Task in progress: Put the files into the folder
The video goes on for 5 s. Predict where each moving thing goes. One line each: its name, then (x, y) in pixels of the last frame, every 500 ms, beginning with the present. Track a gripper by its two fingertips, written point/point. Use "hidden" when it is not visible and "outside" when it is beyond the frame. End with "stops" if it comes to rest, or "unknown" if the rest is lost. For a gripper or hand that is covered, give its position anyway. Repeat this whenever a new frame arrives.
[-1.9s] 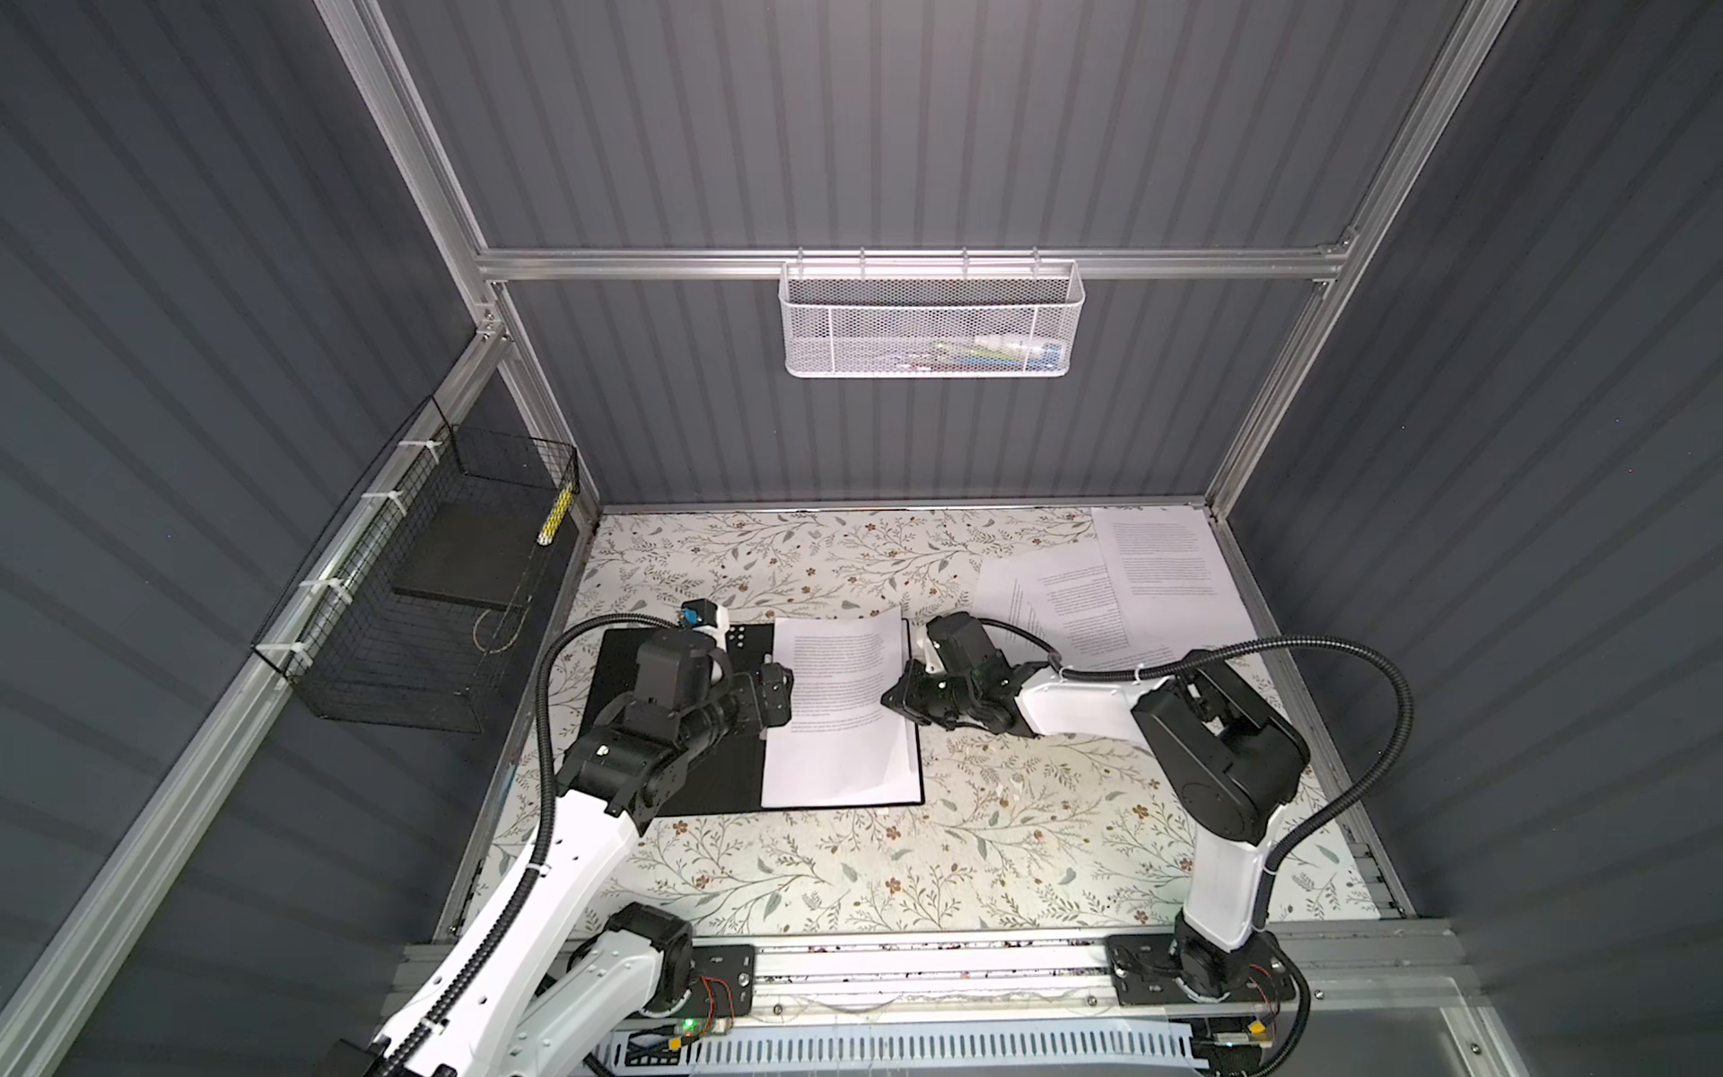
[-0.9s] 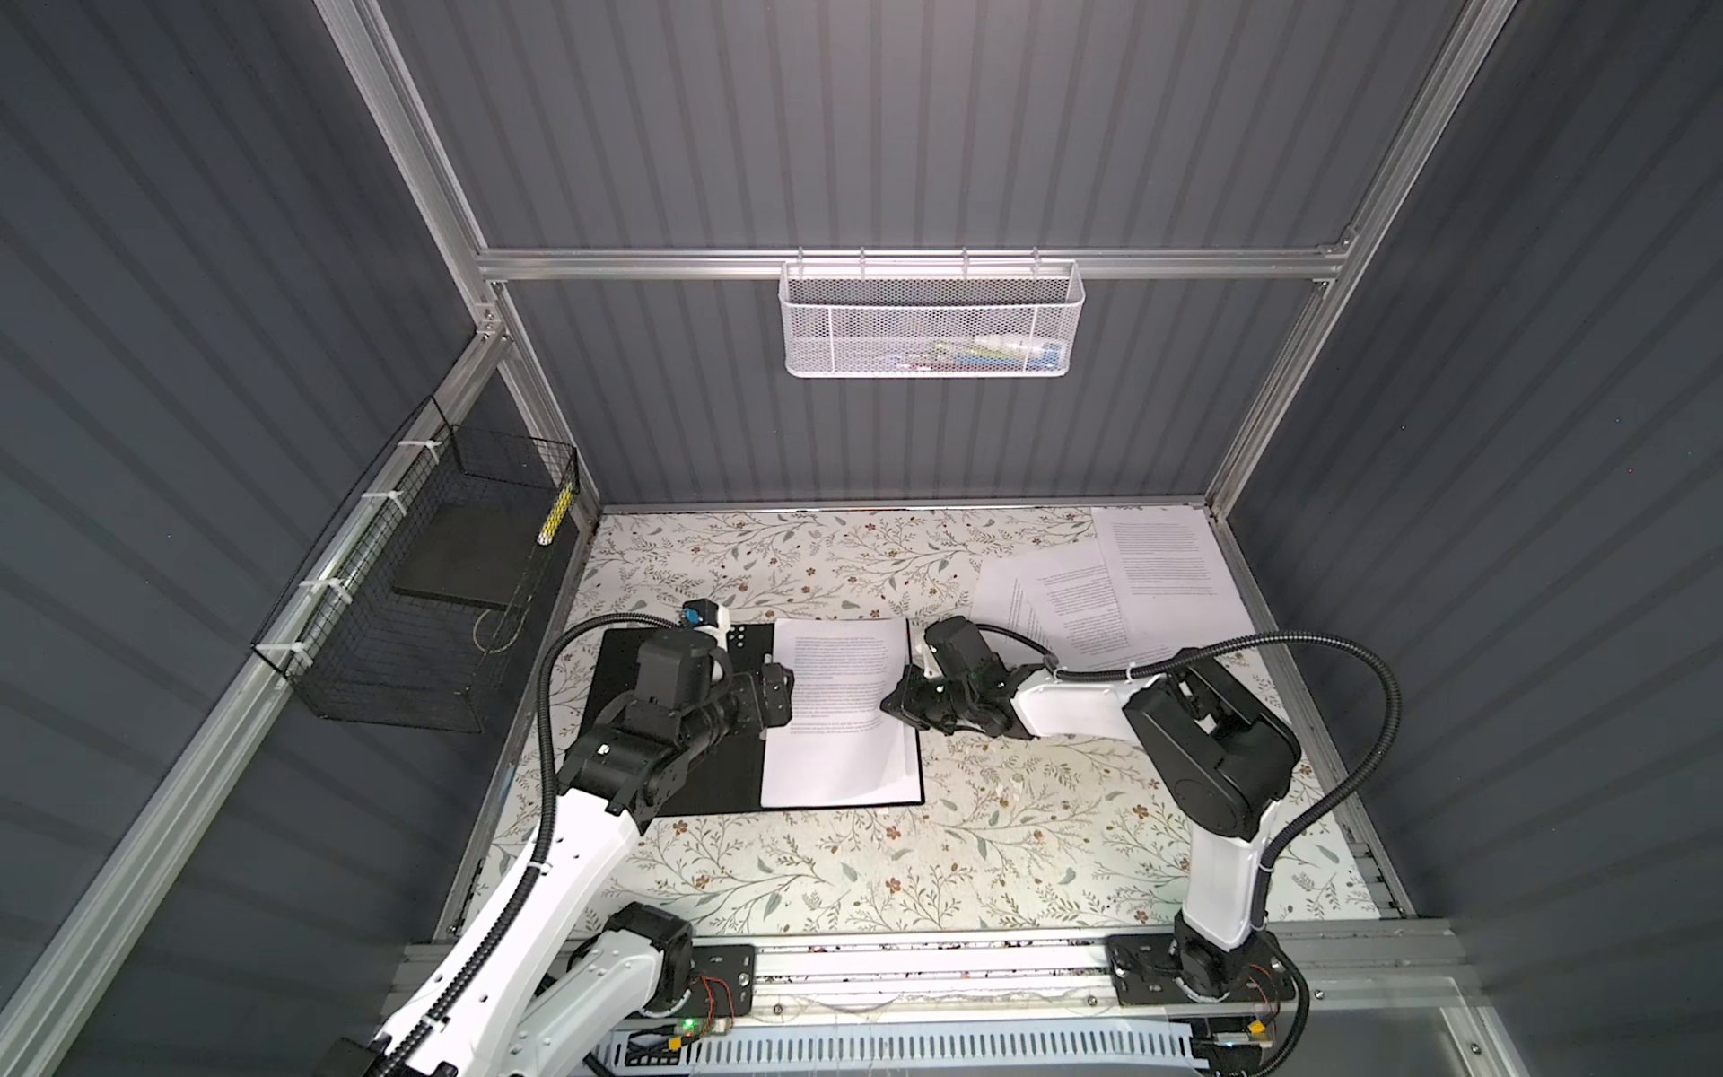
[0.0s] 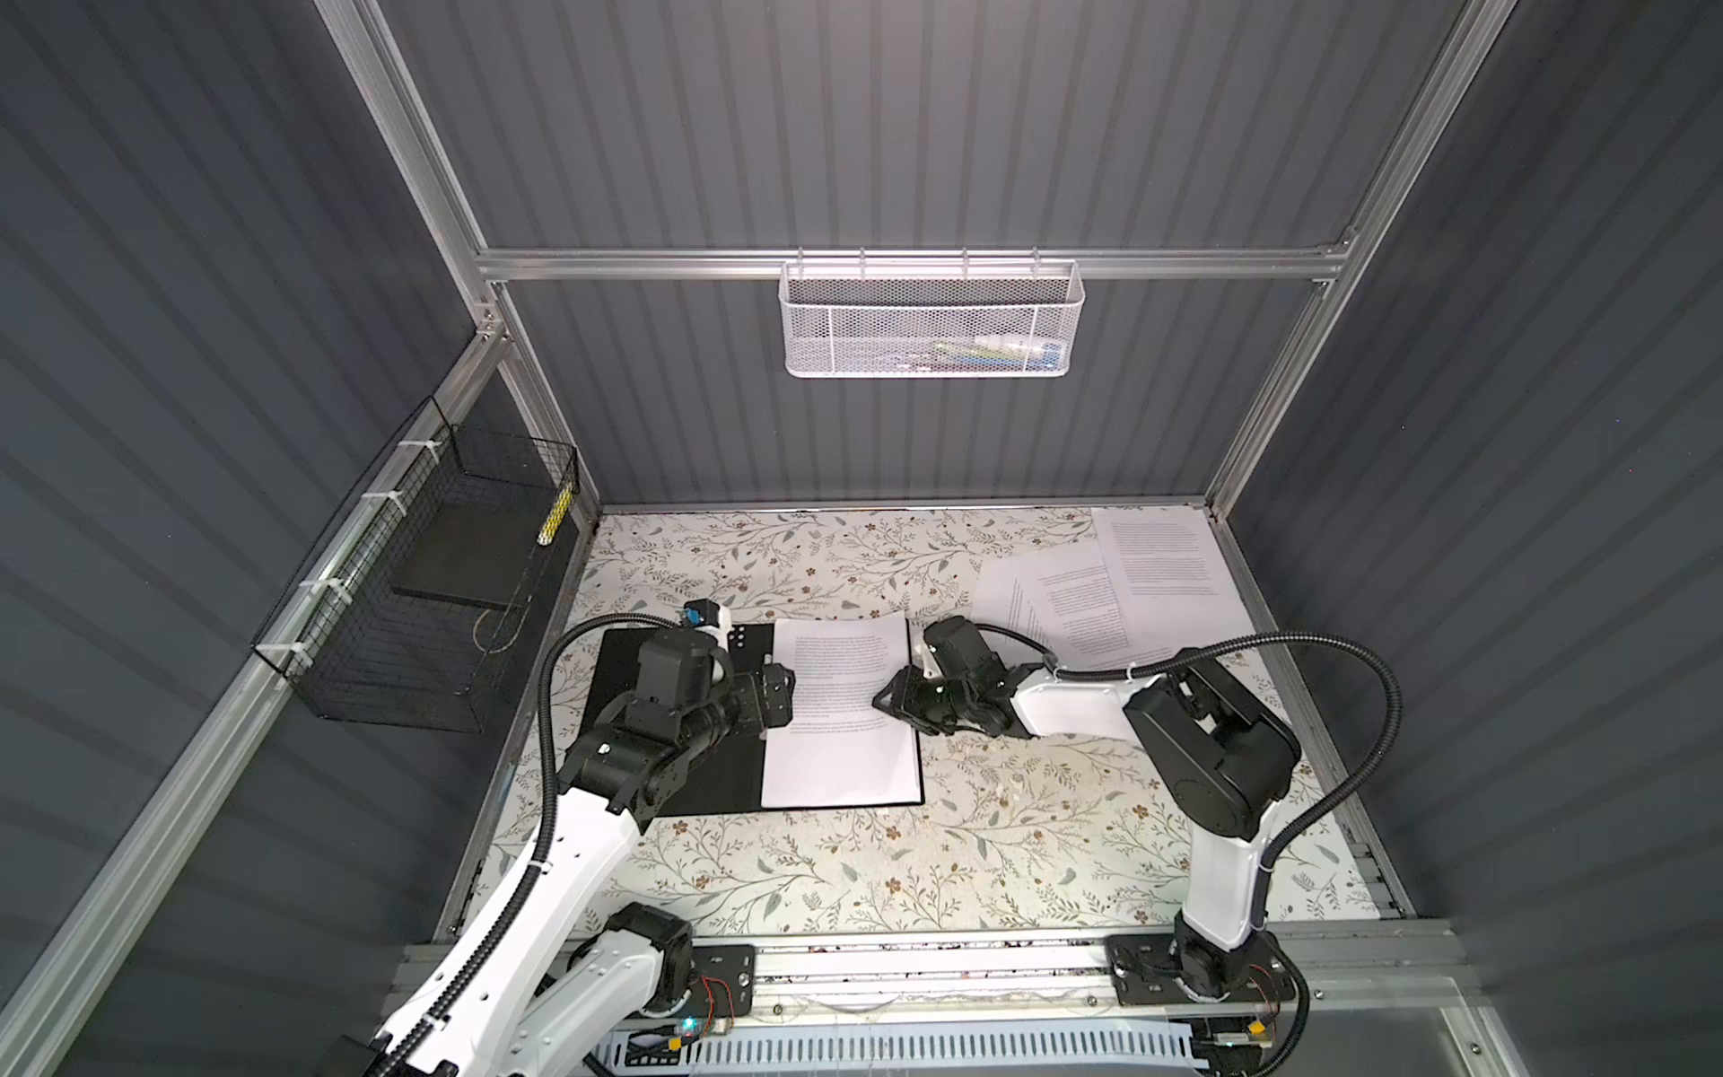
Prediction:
printed white paper sheet: (1077, 611) (1077, 611) (1089, 621) (1092, 626) (1065, 642) (1048, 672) (1049, 692) (1058, 706) (1066, 722) (1064, 740) (1060, 755)
printed white paper sheet: (1039, 611) (1039, 611) (1039, 615) (1039, 620) (1039, 635) (1051, 655) (1068, 665) (1066, 661) (1063, 657) (1049, 661) (1049, 664)
robot's left gripper: (724, 685)/(791, 676) (725, 684)/(793, 676) (732, 683)/(798, 676) (734, 684)/(800, 677) (735, 684)/(801, 677) (828, 701)/(888, 707) (981, 711)/(1040, 731) (1011, 721)/(1067, 740) (1022, 751)/(1076, 779) (1017, 777)/(1068, 810) (1000, 795)/(1049, 831)
robot's right gripper: (871, 702)/(890, 712) (894, 690)/(948, 707) (946, 629)/(1001, 646) (948, 631)/(1001, 649) (961, 673)/(1011, 697) (1014, 729)/(1061, 763) (1075, 722)/(1117, 769) (1089, 733)/(1128, 786) (1106, 692)/(1143, 746) (1116, 656)/(1151, 709) (1116, 657)/(1153, 708)

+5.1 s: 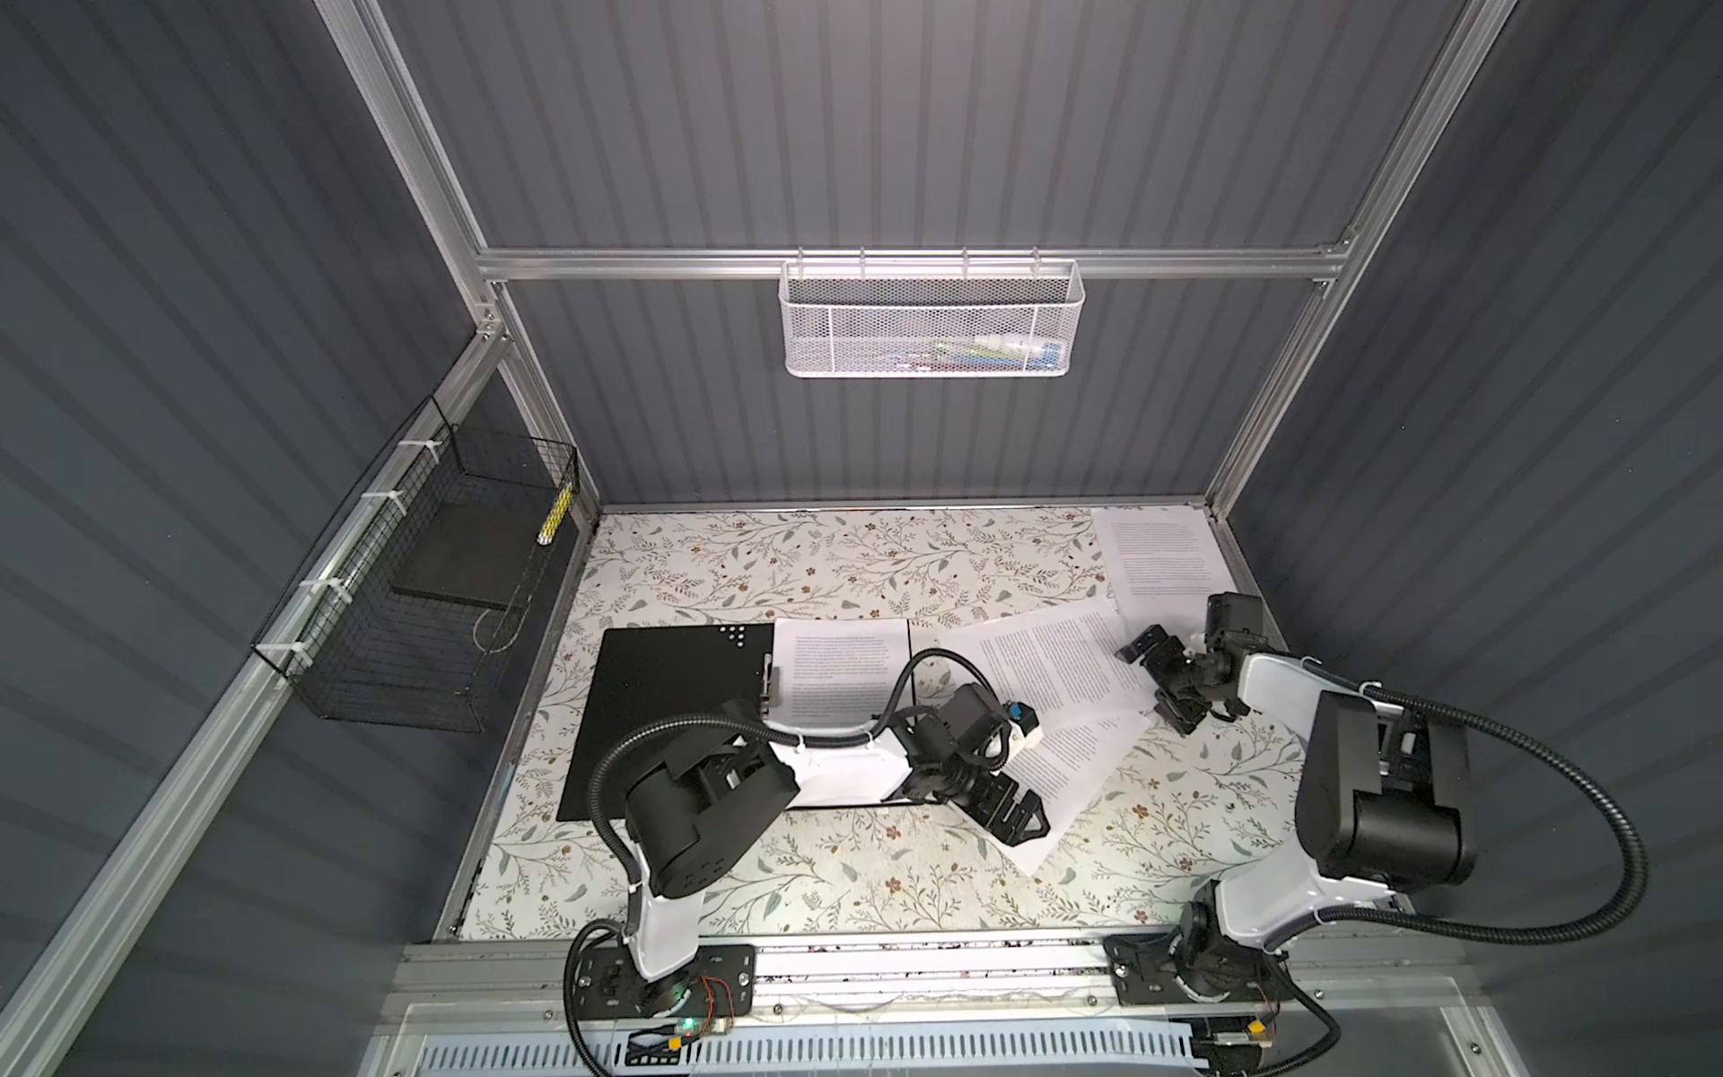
printed white paper sheet: (1058, 759) (1058, 762) (1058, 762) (1056, 759) (1053, 754) (1057, 756) (1060, 757) (1063, 757) (1059, 761) (1107, 730) (1152, 681)
robot's left gripper: (997, 799)/(1045, 836) (995, 803)/(1042, 841) (995, 804)/(1042, 841) (996, 802)/(1044, 839) (1008, 799)/(1056, 835) (1012, 799)/(1060, 834) (1014, 798)/(1061, 834) (1014, 798)/(1061, 834) (1013, 757)/(1067, 787) (903, 673)/(968, 720) (832, 671)/(902, 721)
robot's right gripper: (1118, 655)/(1155, 706) (1125, 653)/(1162, 705) (1121, 671)/(1159, 723) (1106, 677)/(1147, 727) (1083, 694)/(1122, 742) (1077, 710)/(1101, 757) (1082, 737)/(1094, 767) (1094, 759)/(1097, 767) (1099, 767)/(1100, 769) (1142, 713)/(1143, 715) (1146, 654)/(1148, 656)

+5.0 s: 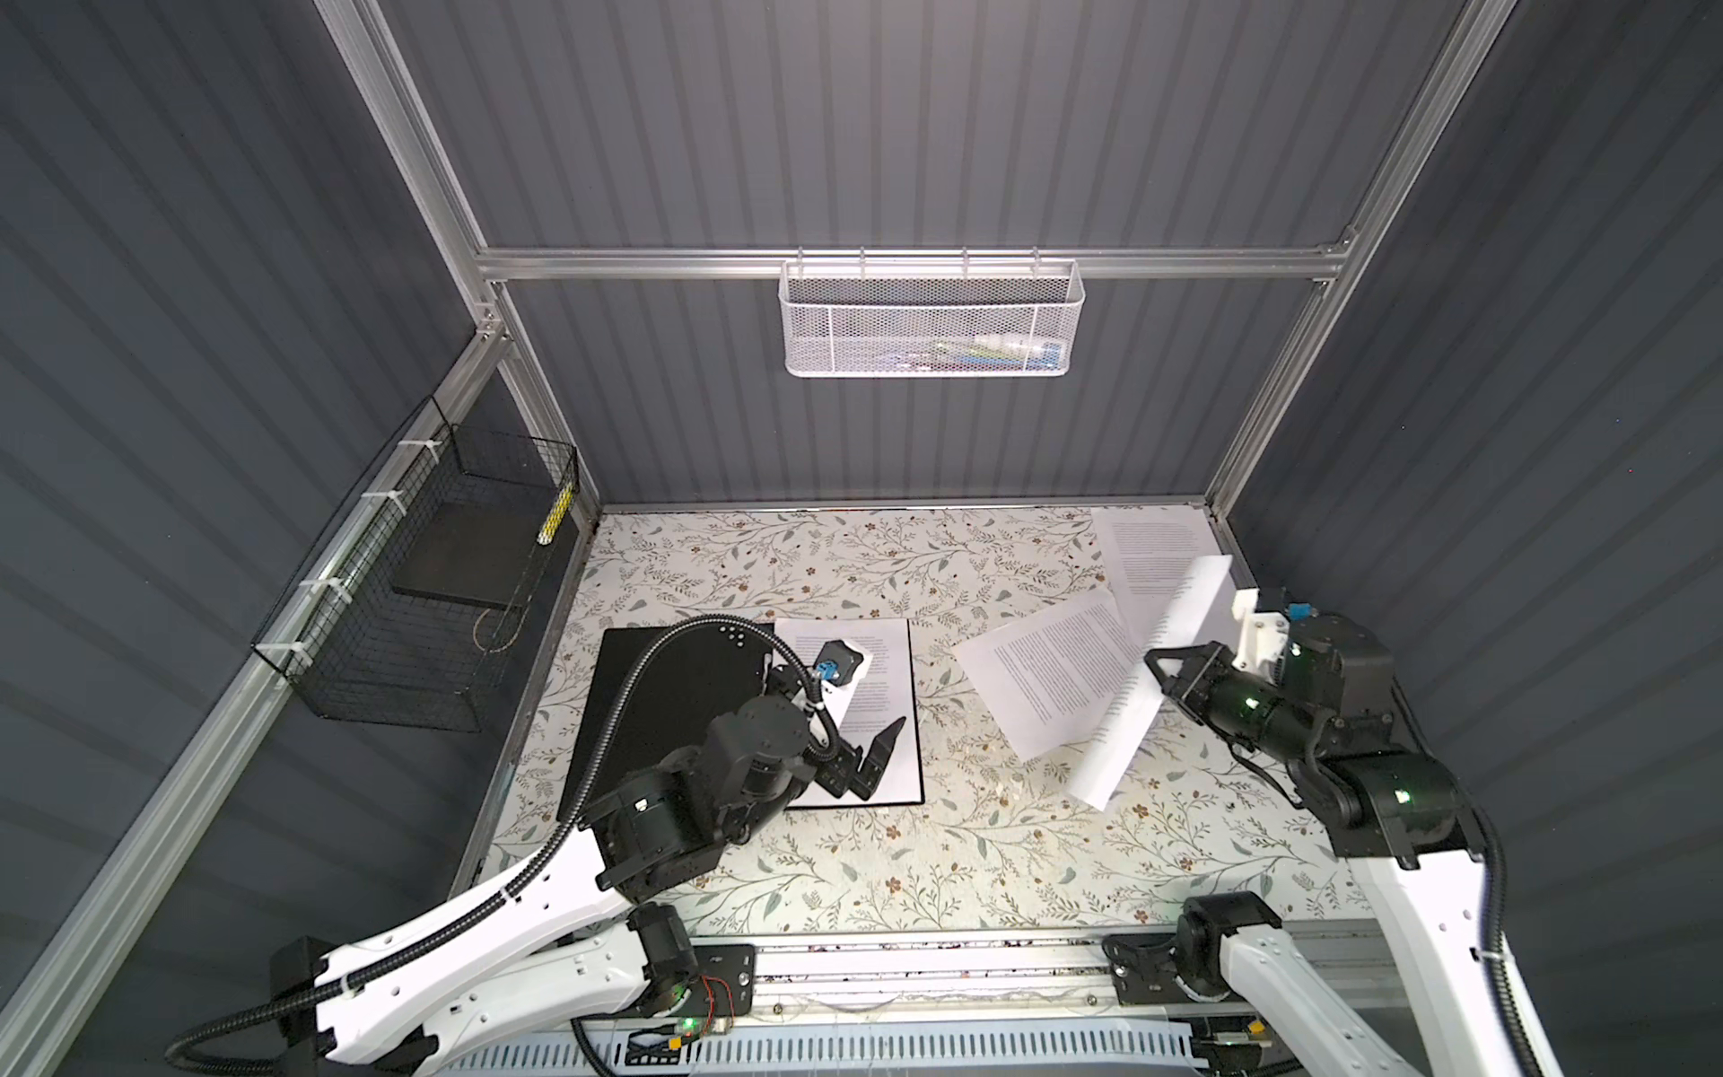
printed white paper sheet: (1152, 681) (977, 638) (898, 664) (860, 695) (850, 705) stops
robot's left gripper: (832, 671)/(902, 721) (798, 677)/(868, 721) (736, 660)/(816, 688) (757, 664)/(832, 694) (768, 669)/(840, 701) stops
robot's right gripper: (1146, 654)/(1148, 656) (960, 612)/(962, 613) (914, 612)/(915, 613) (912, 691)/(914, 692) (894, 672)/(896, 673) (886, 677)/(887, 678) (881, 677)/(883, 678) stops

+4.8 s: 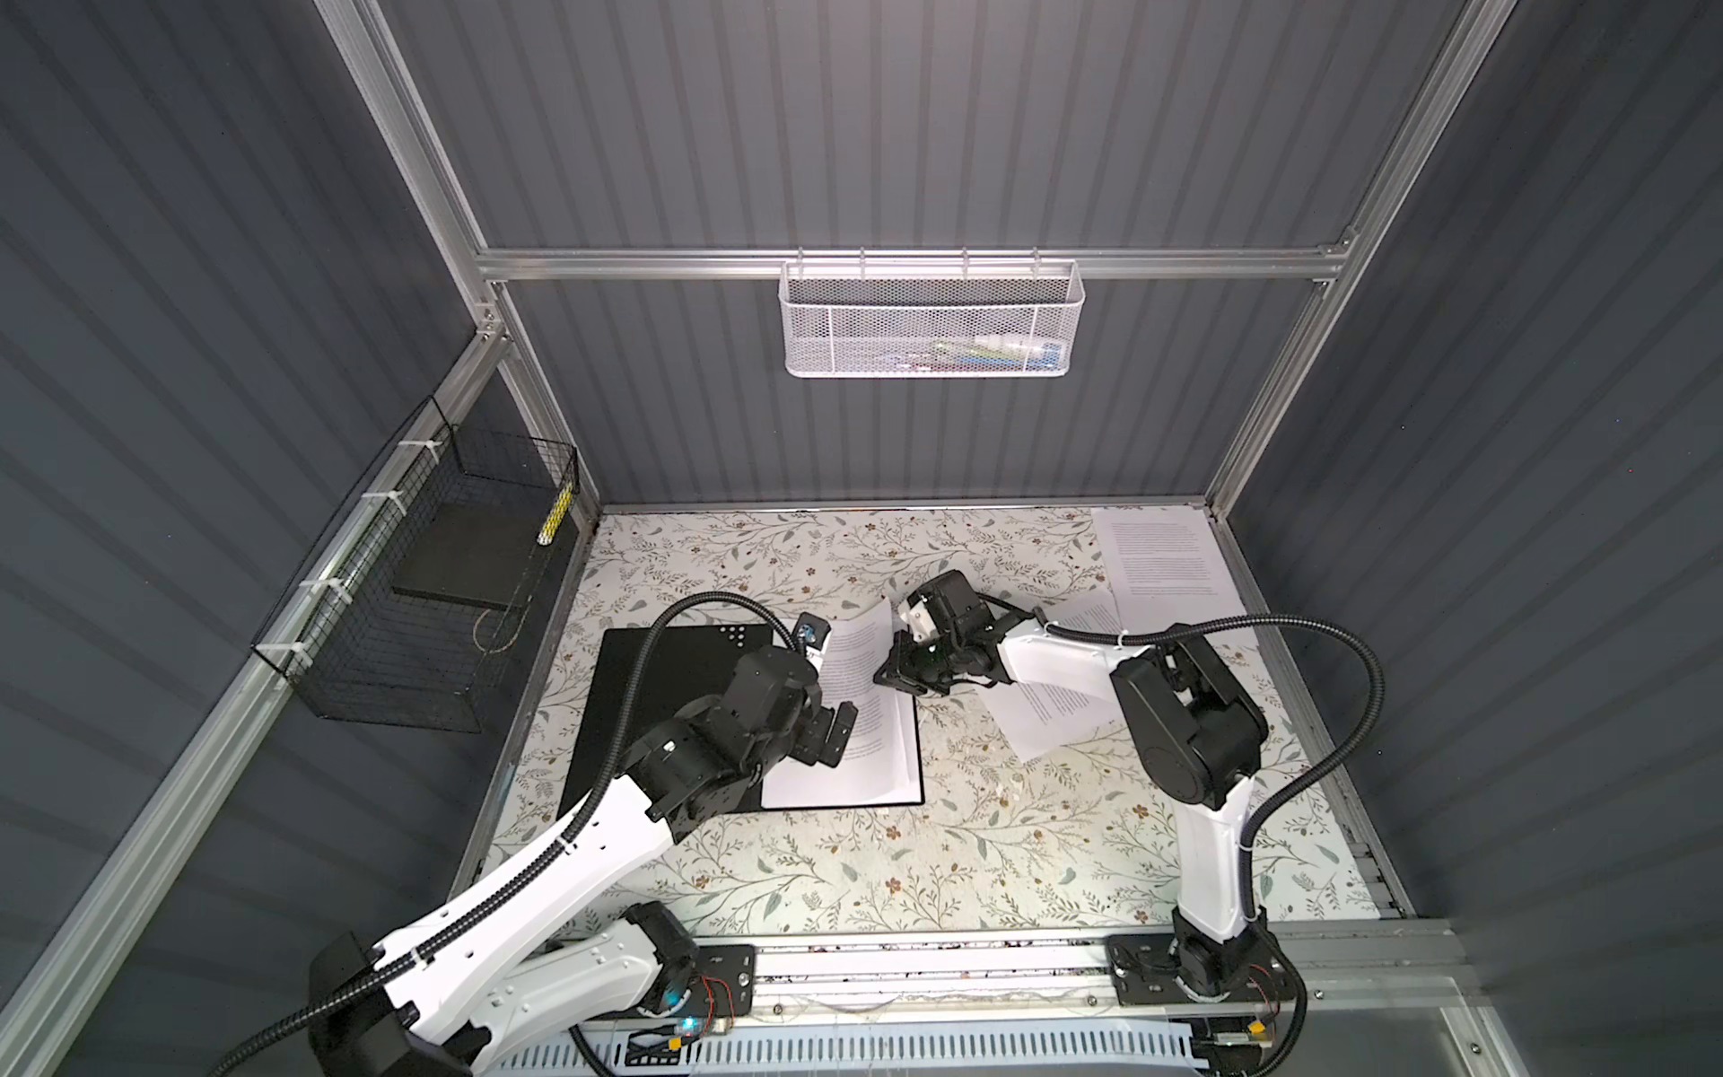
printed white paper sheet: (1058, 670) (1058, 670) (1057, 672) (1054, 677) (1051, 696) (1054, 746) (1062, 745) (1067, 744) stops
robot's left gripper: (777, 674)/(847, 705) (778, 675)/(848, 706) (778, 675)/(848, 706) (784, 678)/(853, 709) (827, 672)/(894, 697) (927, 685)/(991, 712) (983, 736)/(1042, 764) (983, 747)/(1040, 775) (989, 741)/(1046, 770) stops
robot's right gripper: (871, 679)/(875, 680) (867, 679)/(878, 684) (883, 668)/(937, 683) (987, 677)/(1042, 701) (983, 705)/(1036, 731) (1028, 725)/(1076, 758) (1117, 674)/(1164, 720) (1133, 679)/(1181, 727) (1129, 676)/(1176, 722) (1081, 675)/(1117, 721) (1078, 686)/(1106, 733)

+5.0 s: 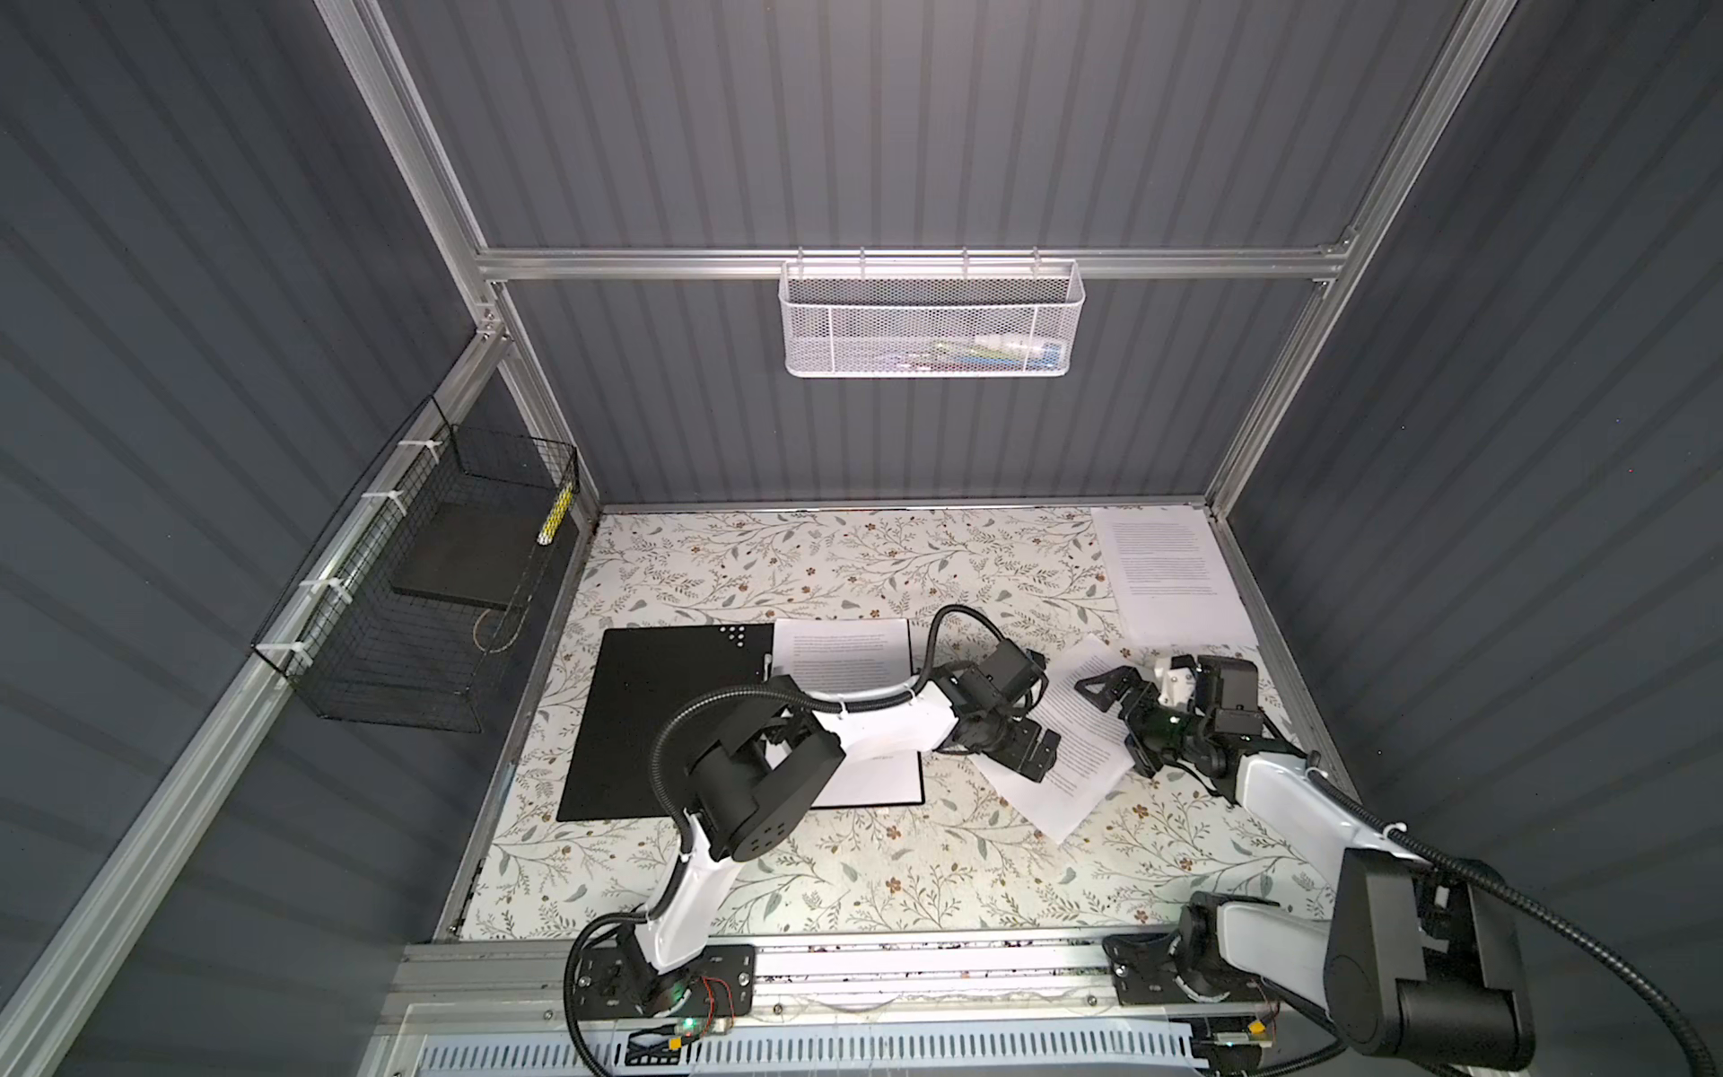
printed white paper sheet: (1074, 732) (1076, 729) (1079, 728) (1084, 728) (1083, 727) (1102, 710) (1012, 656) (911, 616) (879, 667) (856, 698) (848, 700)
robot's left gripper: (997, 736)/(1054, 764) (997, 736)/(1054, 764) (997, 735)/(1054, 763) (997, 736)/(1054, 763) (1012, 736)/(1070, 763) (955, 663)/(1021, 698) (780, 685)/(855, 716) (738, 681)/(818, 706) (759, 687)/(834, 718) (778, 698)/(847, 730) (776, 699)/(846, 730)
robot's right gripper: (1078, 686)/(1106, 733) (1087, 700)/(1104, 736) (1096, 721)/(1107, 745) (1105, 740)/(1108, 748) (1108, 750)/(1109, 752) (1126, 705)/(1127, 707) (1062, 633)/(1064, 634) (905, 596)/(907, 596) (913, 697)/(915, 697) (902, 685)/(904, 686) (894, 682)/(896, 683)

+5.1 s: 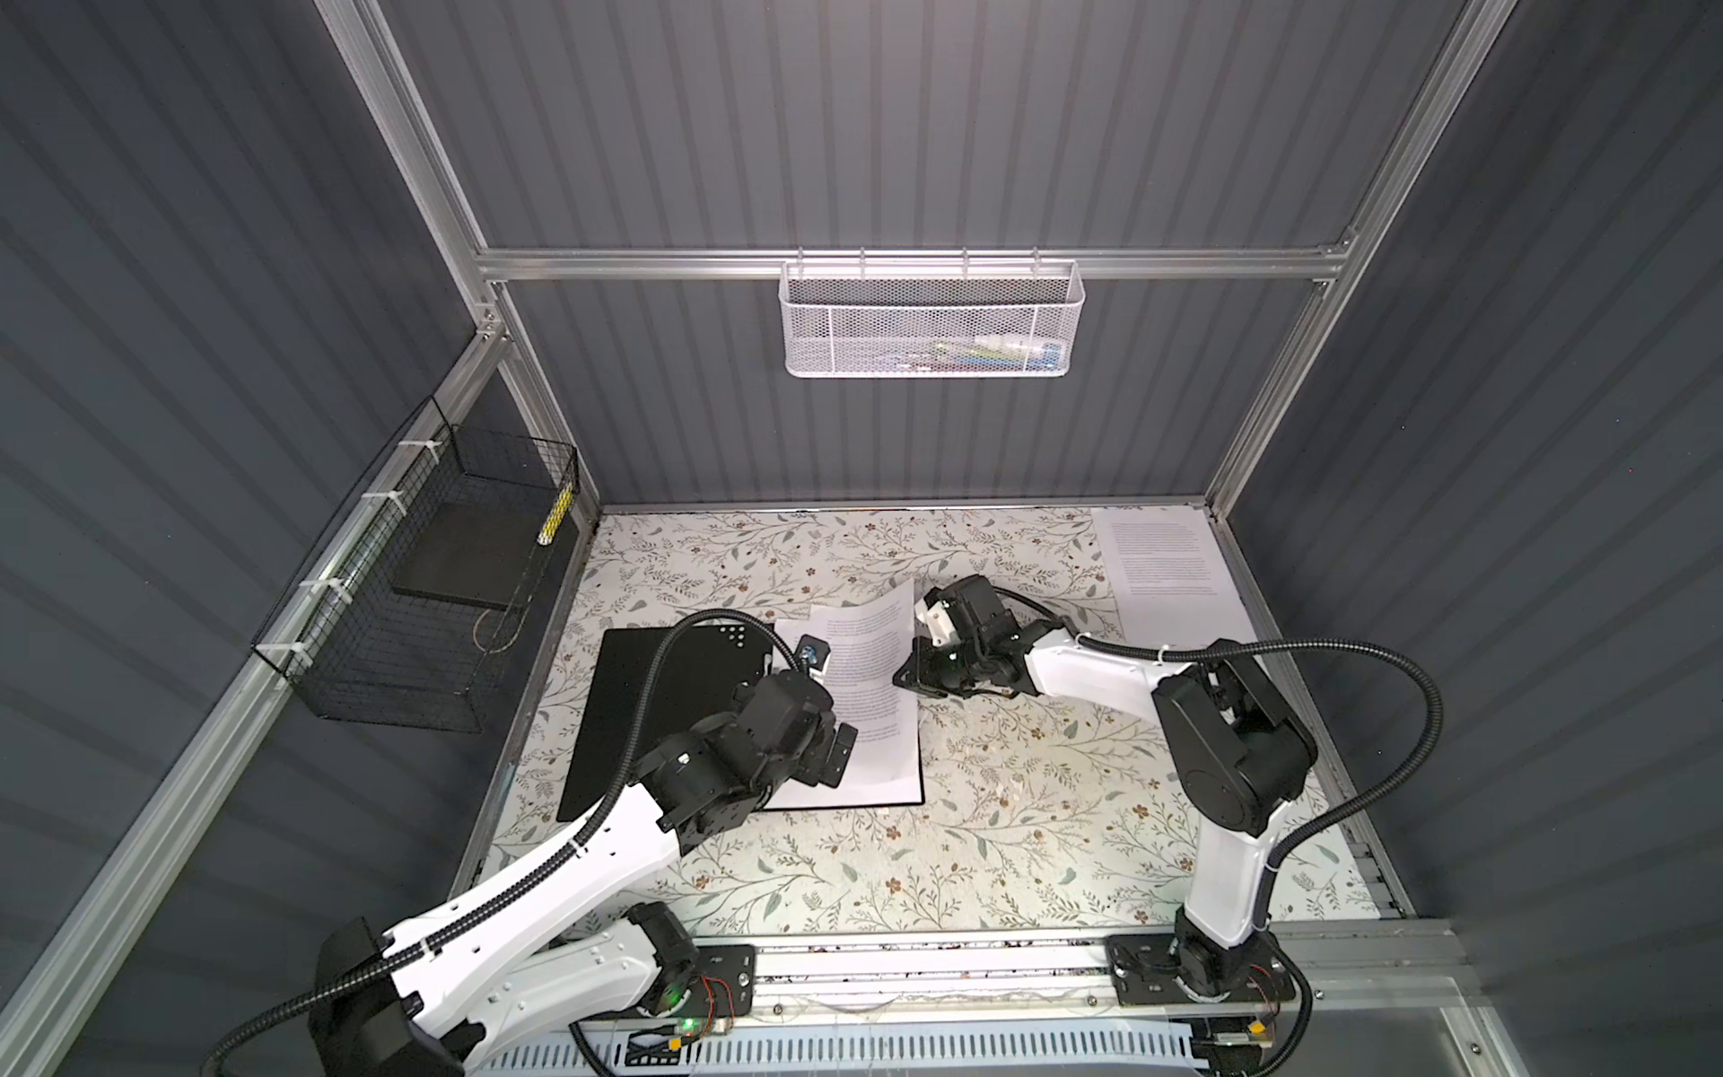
robot's right gripper: (892, 680)/(894, 681) (883, 684)/(885, 684) (877, 691)/(879, 692) (874, 696)/(875, 696) (870, 695)/(871, 695) (869, 695)/(871, 696) (865, 695)/(882, 699) (873, 690)/(926, 699) (976, 636)/(1035, 651) (1071, 587)/(1121, 618) (1092, 577)/(1135, 616)

